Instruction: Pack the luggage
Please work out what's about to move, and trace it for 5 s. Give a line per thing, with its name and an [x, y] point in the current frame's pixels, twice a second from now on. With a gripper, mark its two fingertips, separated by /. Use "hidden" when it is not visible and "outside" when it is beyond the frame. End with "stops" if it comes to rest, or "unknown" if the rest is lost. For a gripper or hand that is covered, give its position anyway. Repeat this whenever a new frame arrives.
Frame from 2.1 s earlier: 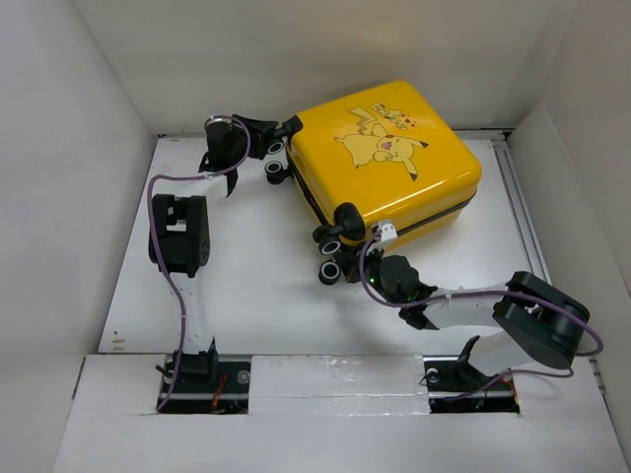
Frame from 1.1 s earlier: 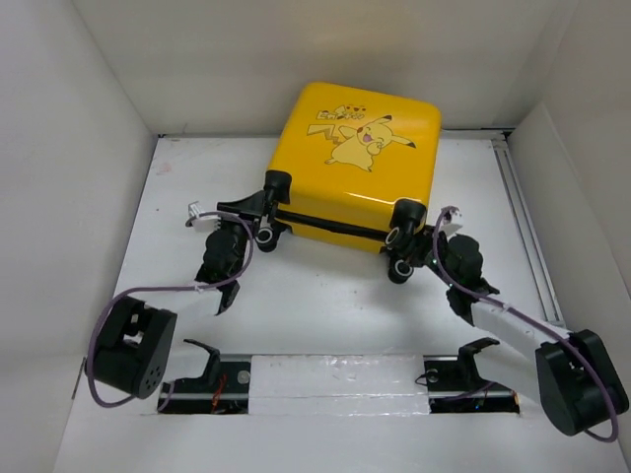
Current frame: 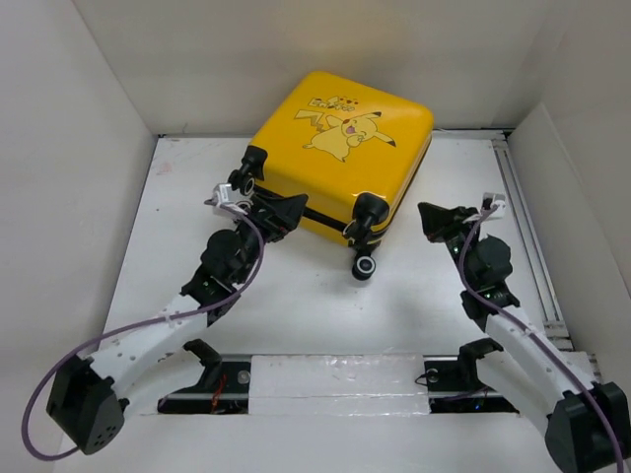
yellow Pikachu suitcase: [338, 163] [338, 163] [340, 163] [345, 163] [352, 162] [353, 161] [353, 159] [356, 159] [354, 155] stops
robot's left gripper: [285, 205]/[304, 194] [219, 219]/[236, 195] [226, 204]/[244, 180] [235, 200]/[253, 178] [269, 211]/[288, 197] [269, 203]/[289, 192] [281, 201]/[295, 194] [286, 209]/[301, 202] [294, 215]/[306, 210] [303, 209]/[305, 208] [303, 208]/[305, 208]
robot's right gripper: [419, 202]/[422, 202] [364, 243]/[387, 234] [343, 236]/[365, 228] [380, 221]/[394, 220] [416, 200]/[439, 202] [397, 248]/[398, 248] [383, 232]/[399, 232] [404, 220]/[422, 222] [400, 212]/[414, 212] [392, 220]/[402, 219] [389, 222]/[401, 222]

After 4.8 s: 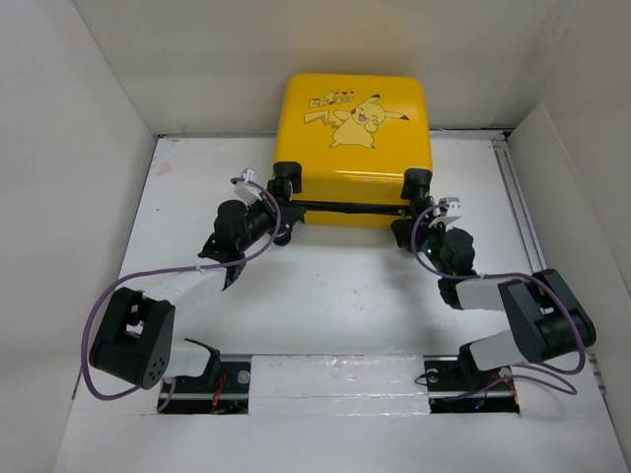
robot's left gripper: [303, 208]/[305, 208] [303, 208]/[305, 208] [311, 208]/[312, 207] [306, 203]/[322, 198] [267, 209]/[293, 197] [285, 219]/[311, 210] [293, 217]/[313, 210] [296, 216]/[314, 210] stops
robot's right gripper: [391, 222]/[402, 222] [393, 218]/[394, 218] [363, 233]/[365, 233] [394, 224]/[394, 224] [425, 215]/[425, 215] [410, 217]/[424, 220] [410, 214]/[422, 217] [405, 219]/[416, 222] [415, 212]/[423, 215] [414, 210]/[418, 211] [418, 207]/[418, 207]

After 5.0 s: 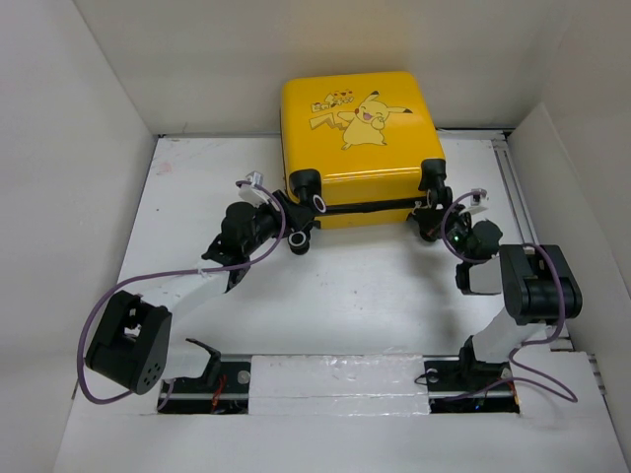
robot's left gripper: [299, 215]/[314, 210] [311, 211]/[315, 210] [318, 212]/[323, 210] [317, 211]/[322, 210] [316, 211]/[322, 209] [317, 210]/[322, 209] [316, 211]/[322, 209] [315, 211]/[320, 209] [322, 216]/[327, 214] [317, 215]/[324, 213] [286, 201]/[295, 199]
robot's right gripper: [418, 207]/[418, 207] [403, 210]/[403, 210] [342, 219]/[342, 219] [406, 194]/[416, 195] [412, 201]/[426, 205] [414, 202]/[422, 203] [411, 202]/[411, 202] [366, 218]/[366, 218] [311, 229]/[311, 229] [292, 230]/[297, 229] [309, 265]/[324, 258]

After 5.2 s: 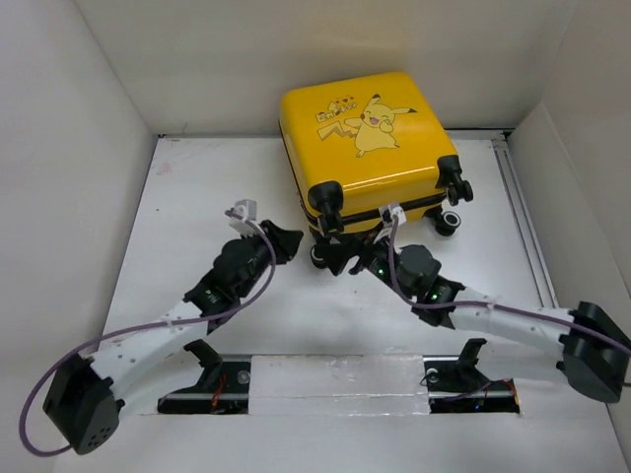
robot's left gripper: [294, 231]/[301, 230] [314, 234]/[327, 234] [314, 230]/[328, 230] [318, 225]/[323, 225] [316, 224]/[318, 224] [312, 224]/[315, 223] [303, 224]/[306, 224] [279, 220]/[281, 220] [304, 236]/[319, 239] [321, 228]/[323, 228] [308, 223]/[310, 223]
robot's right gripper: [317, 244]/[337, 235] [324, 229]/[351, 221] [319, 227]/[346, 218] [318, 224]/[343, 215] [310, 221]/[336, 210] [314, 216]/[334, 209] [321, 216]/[337, 210] [327, 219]/[342, 212] stops

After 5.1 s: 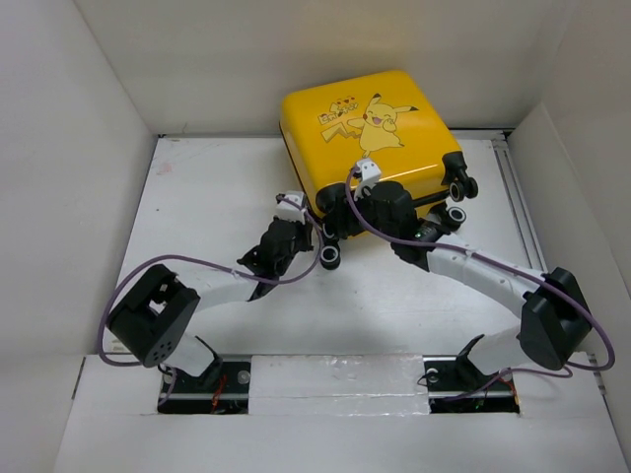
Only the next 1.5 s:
yellow Pikachu suitcase: [371, 157] [371, 157] [368, 158] [361, 169]
robot's left gripper: [306, 222]/[309, 222] [296, 204]/[300, 204] [231, 202]/[260, 182] [218, 226]/[245, 210]
robot's right gripper: [326, 220]/[340, 213] [324, 220]/[338, 213] [317, 222]/[332, 215] [286, 273]/[311, 250]

